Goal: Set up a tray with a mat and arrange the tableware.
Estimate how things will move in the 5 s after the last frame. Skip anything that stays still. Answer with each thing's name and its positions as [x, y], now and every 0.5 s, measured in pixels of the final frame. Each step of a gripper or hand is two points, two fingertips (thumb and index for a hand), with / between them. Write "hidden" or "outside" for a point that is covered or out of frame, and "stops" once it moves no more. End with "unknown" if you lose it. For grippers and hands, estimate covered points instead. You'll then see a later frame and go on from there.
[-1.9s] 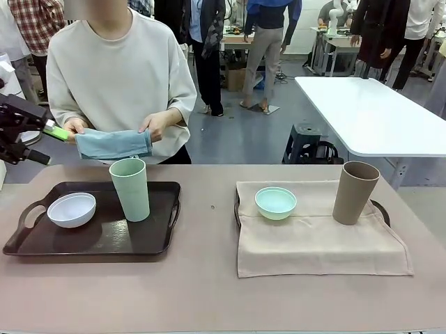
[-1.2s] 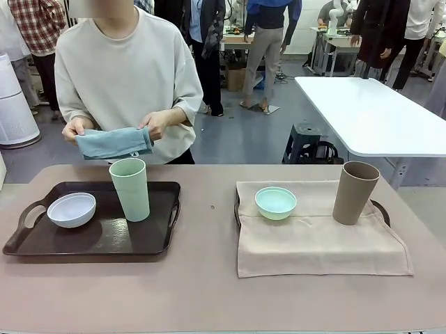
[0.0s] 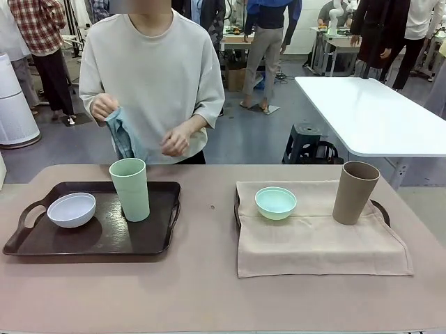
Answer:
blue cloth mat: [126, 139] [141, 134] [138, 129] [146, 127] [138, 127] [132, 127] [133, 126] [119, 124] [118, 128] [131, 122] [142, 119]
hand on the left: [116, 106]/[114, 110] [132, 111]/[137, 115] [114, 102]/[118, 97] [139, 91]/[138, 99] [128, 95]/[126, 101] [111, 96]/[109, 102] [79, 84]/[84, 97] [86, 74]/[92, 84] [113, 75]/[111, 83] [121, 92]/[119, 98] [113, 96]/[114, 102]
hand on the right: [162, 143]/[164, 150] [143, 113]/[139, 118] [141, 99]/[139, 102] [144, 90]/[143, 97] [146, 94]/[143, 97] [157, 97]/[152, 99] [188, 107]/[184, 111] [171, 114]/[167, 120] [138, 97]/[132, 101] [132, 80]/[126, 83] [146, 78]/[140, 80]
robot's left gripper: outside outside outside outside [3, 94]/outside [9, 96]/outside [52, 119]/[19, 121] [57, 171]/[25, 171] [57, 170]/[25, 170] [61, 175]/[30, 174] [61, 190]/[33, 187]
robot's right gripper: outside outside [405, 123]/[396, 106] [298, 133]/[283, 134] [276, 146]/[265, 151] [272, 145]/[265, 153] [210, 157]/[213, 175] [176, 157]/[178, 174] [175, 155]/[177, 173] [174, 164]/[173, 180] [161, 171]/[160, 188]

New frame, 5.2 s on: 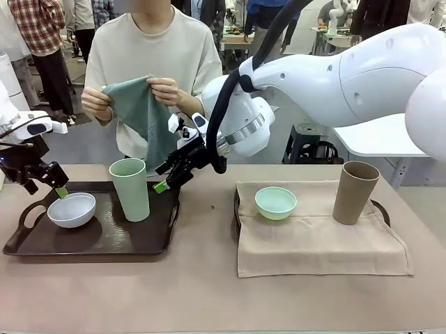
white bowl: [72, 210] [72, 210] [72, 210] [73, 211] [73, 211] [73, 211] [73, 211] [73, 211] [73, 211] [77, 208] [79, 206]
blue cloth mat: [146, 119] [138, 124] [125, 127] [122, 129] [123, 130] [127, 130] [130, 124] [124, 95] [128, 96] [130, 105] [129, 110]
hand on the left: [107, 92]/[111, 99] [107, 77]/[103, 83] [111, 84]/[107, 89] [114, 88]/[110, 93] [122, 91]/[115, 97] [117, 90]/[114, 96] [83, 81]/[79, 88] [54, 35]/[49, 41] [48, 35]/[52, 47] [56, 44]/[57, 55] [52, 49]/[54, 59]
hand on the right: [153, 79]/[146, 81] [154, 99]/[150, 105] [129, 90]/[124, 94] [126, 89]/[121, 94] [130, 91]/[124, 97] [136, 92]/[130, 99] [170, 86]/[165, 92] [190, 40]/[185, 42] [192, 49]/[186, 53] [194, 60]/[187, 64] [190, 66]/[184, 68]
robot's left gripper: [63, 196]/[36, 192] [66, 198]/[40, 194] [73, 199]/[47, 195] [82, 205]/[57, 201] [87, 202]/[62, 200] [85, 204]/[60, 202] [76, 205]/[51, 202] [75, 211]/[54, 208] [70, 214]/[59, 212] [67, 211]/[64, 211] [65, 207]/[64, 207]
robot's right gripper: [157, 174]/[155, 190] [153, 177]/[152, 193] [145, 179]/[145, 195] [139, 183]/[141, 199] [132, 189]/[134, 205] [130, 192]/[131, 207] [129, 195]/[130, 210] [125, 199]/[126, 214] [121, 210]/[121, 213] [122, 207]/[123, 214] [123, 203]/[125, 215]

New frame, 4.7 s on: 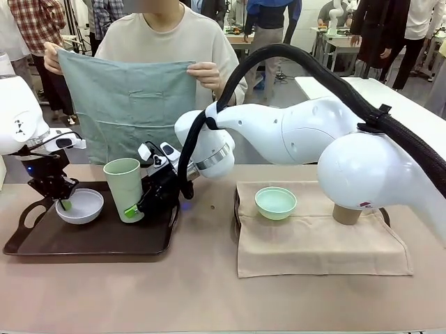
white bowl: [79, 206] [79, 205] [65, 196] [17, 145] [13, 143] [14, 144] [14, 144] [14, 144] [14, 144] [15, 146] [17, 149]
light green cup: [125, 189] [125, 189] [117, 172] [97, 119] [96, 118] [96, 117] [96, 117] [96, 117] [96, 117] [97, 118] [100, 121]
blue cloth mat: [131, 110] [127, 110] [124, 110] [124, 111] [124, 113] [113, 140] [98, 172] [87, 210] [87, 232] [92, 231] [93, 230]
hand on the left: [61, 48]/[59, 58] [47, 49]/[50, 60] [44, 50]/[47, 58] [42, 49]/[45, 58] [38, 50]/[40, 56] [36, 95]/[26, 100] [15, 161]/[8, 167] [8, 196]/[0, 206] [23, 206]/[15, 219] [56, 180]/[49, 191] [83, 172]/[78, 182]
hand on the right: [194, 65]/[187, 68] [188, 66]/[182, 69] [187, 65]/[180, 69] [187, 67]/[181, 70] [188, 74]/[183, 79] [187, 116]/[183, 122] [170, 163]/[162, 170] [158, 198]/[159, 214] [158, 204]/[169, 224] [180, 180]/[188, 193] [196, 173]/[202, 185]
robot's left gripper: [67, 208]/[65, 207] [66, 207]/[64, 206] [49, 197]/[47, 197] [1, 149]/outside outside stops
robot's right gripper: [122, 207]/[123, 214] [123, 203]/[125, 215] [115, 188]/[115, 199] [103, 143]/[100, 155] [103, 140]/[98, 153] stops

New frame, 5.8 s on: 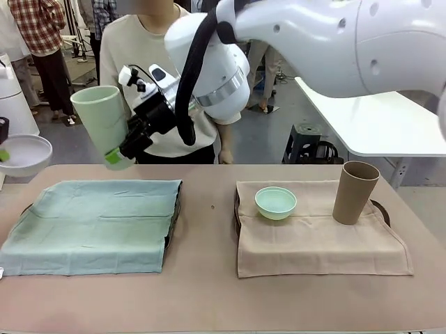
white bowl: [22, 155] [35, 168] [49, 181] [61, 192] [68, 197] [74, 201] [77, 204] stops
light green cup: [105, 126] [112, 141] [120, 156] [125, 170] [124, 180] [125, 184] stops
hand on the left: [125, 159]/[124, 169] [126, 160]/[124, 170] [127, 161]/[124, 171] [131, 161]/[128, 172] [137, 161]/[134, 173] [140, 161]/[137, 173] stops
robot's left gripper: [5, 160]/[3, 160] [38, 185]/[36, 186] [40, 185]/[39, 186] [49, 199]/[48, 200] [57, 204]/[56, 205] [61, 206]/[60, 206] [65, 210]/[63, 210] [70, 208]/[54, 209] [67, 199]/[42, 201] [58, 180]/[29, 178] [78, 165]/[46, 160]
robot's right gripper: [110, 148]/[108, 162] [121, 176]/[121, 189] [120, 178]/[120, 190] [122, 187]/[122, 198] [121, 196]/[121, 208] [122, 198]/[122, 209] [125, 199]/[125, 211] [129, 198]/[129, 214] [148, 189]/[142, 202] [193, 182]/[175, 193] [201, 166]/[171, 173]

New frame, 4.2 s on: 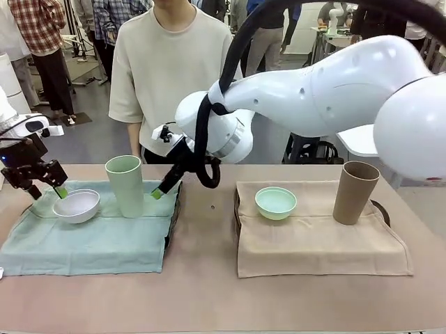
robot's left gripper: [62, 196]/[39, 197] [62, 170]/[31, 166] [85, 165]/[52, 160] [85, 165]/[52, 160] [85, 165]/[52, 160] [85, 165]/[52, 160] [69, 162]/[37, 163] [52, 154]/[22, 160] [53, 153]/[23, 159] [15, 137]/outside outside
robot's right gripper: [167, 184]/[156, 196] [197, 179]/[174, 189] [212, 155]/[178, 161] [218, 152]/[183, 158] [218, 152]/[183, 158] [218, 151]/[183, 158] [276, 135]/[242, 137] [364, 137]/[328, 130] [365, 137]/[329, 130] [423, 145]/[399, 117] outside

